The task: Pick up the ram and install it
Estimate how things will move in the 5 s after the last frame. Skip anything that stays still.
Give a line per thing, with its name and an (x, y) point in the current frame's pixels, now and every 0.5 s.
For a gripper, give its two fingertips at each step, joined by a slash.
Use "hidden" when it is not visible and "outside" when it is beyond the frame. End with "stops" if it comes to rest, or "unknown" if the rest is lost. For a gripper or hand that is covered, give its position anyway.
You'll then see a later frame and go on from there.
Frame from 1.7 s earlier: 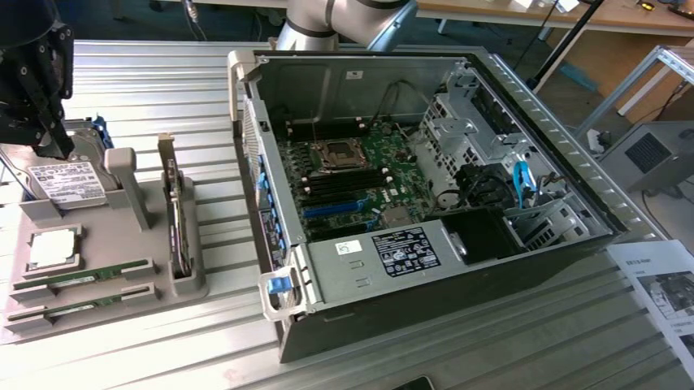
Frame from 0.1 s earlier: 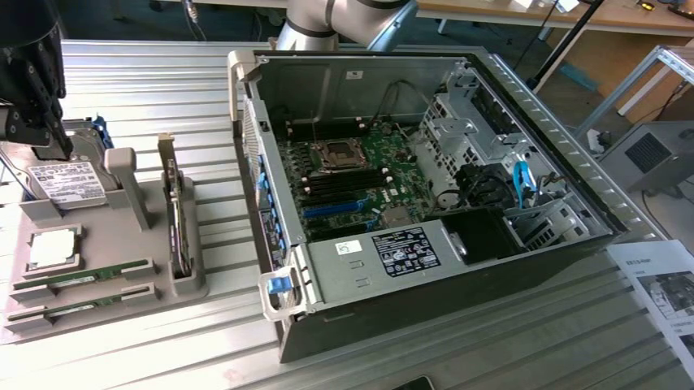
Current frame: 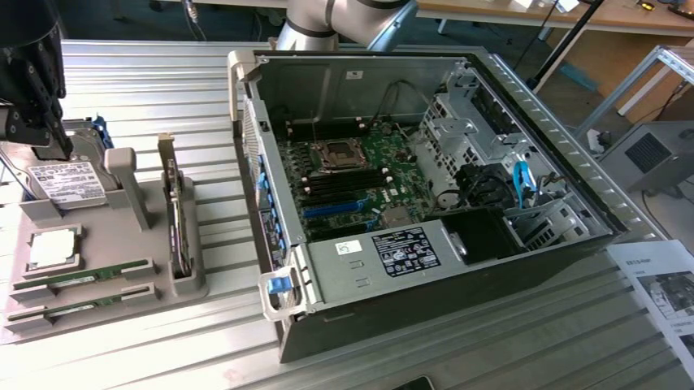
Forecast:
gripper: (74, 160)/(74, 161) (74, 160)/(74, 161) (74, 160)/(73, 161) (73, 162)/(73, 162) (73, 165)/(73, 166) (73, 169)/(73, 169) (73, 170)/(72, 171) (73, 170)/(72, 171) (72, 176)/(72, 177) (78, 203)/(78, 203) (80, 206)/(80, 206)

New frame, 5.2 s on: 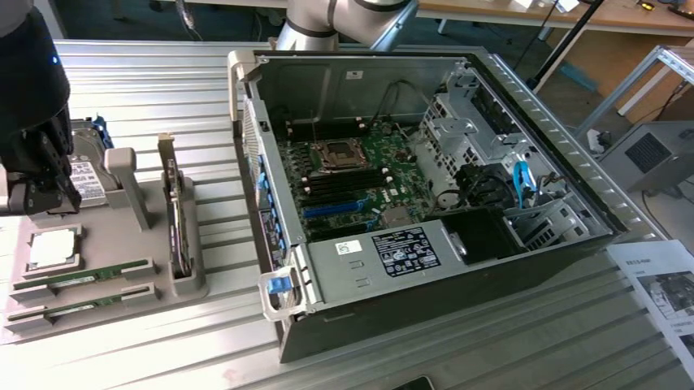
gripper: (83, 212)/(83, 212) (90, 234)/(90, 234) (91, 239)/(91, 240) (93, 245)/(93, 246) (96, 251)/(96, 252) (97, 255)/(97, 256) (99, 259)/(99, 259) (101, 263)/(101, 263) (102, 266)/(102, 267) stops

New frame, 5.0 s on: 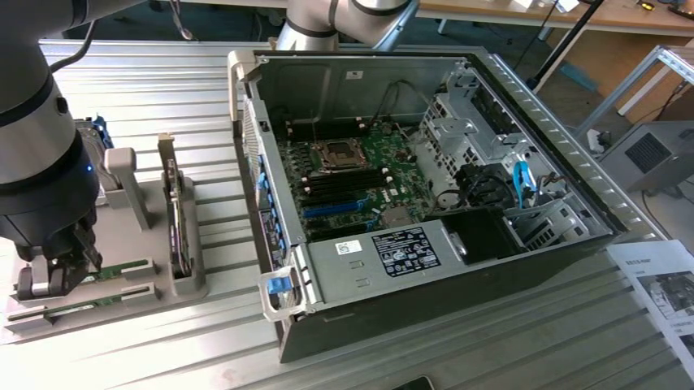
gripper: (104, 270)/(104, 271) (104, 270)/(104, 271) (104, 273)/(104, 273) (106, 277)/(106, 277) (108, 280)/(108, 281) (110, 282)/(110, 283) stops

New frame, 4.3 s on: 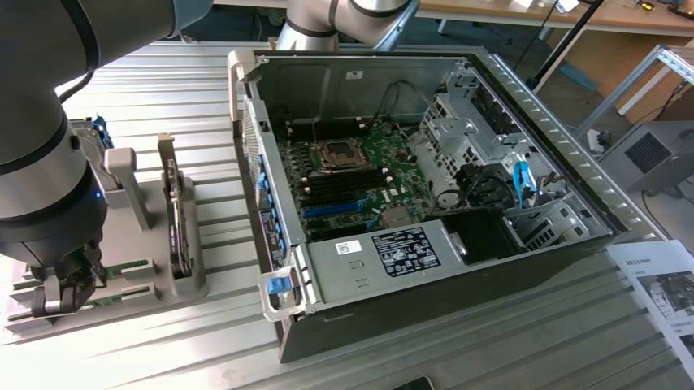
gripper: (109, 284)/(109, 285) (110, 286)/(110, 286) (110, 287)/(110, 288) (110, 287)/(110, 288) (110, 287)/(110, 288) (111, 284)/(110, 291) (111, 284)/(110, 292) (111, 278)/(110, 297) stops

